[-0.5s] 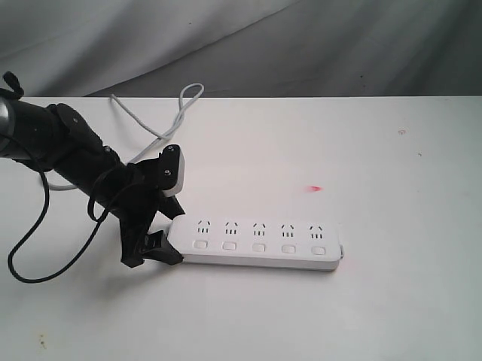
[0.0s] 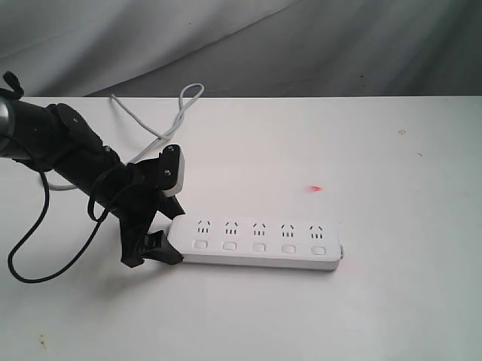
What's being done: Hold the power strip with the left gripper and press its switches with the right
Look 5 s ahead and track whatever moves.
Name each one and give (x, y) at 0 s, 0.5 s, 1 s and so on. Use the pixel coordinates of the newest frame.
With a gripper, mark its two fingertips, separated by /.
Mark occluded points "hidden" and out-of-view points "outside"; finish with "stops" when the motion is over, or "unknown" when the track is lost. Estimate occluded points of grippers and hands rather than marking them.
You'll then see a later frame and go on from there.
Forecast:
black left gripper: (182, 259)/(184, 214) (182, 259)/(184, 214) (182, 259)/(184, 214) (184, 256)/(185, 211) (188, 250)/(188, 206) (188, 244)/(188, 191) (171, 193)/(171, 158) (154, 143)/(154, 125) (103, 94)/(104, 84) (44, 66)/(45, 53) outside

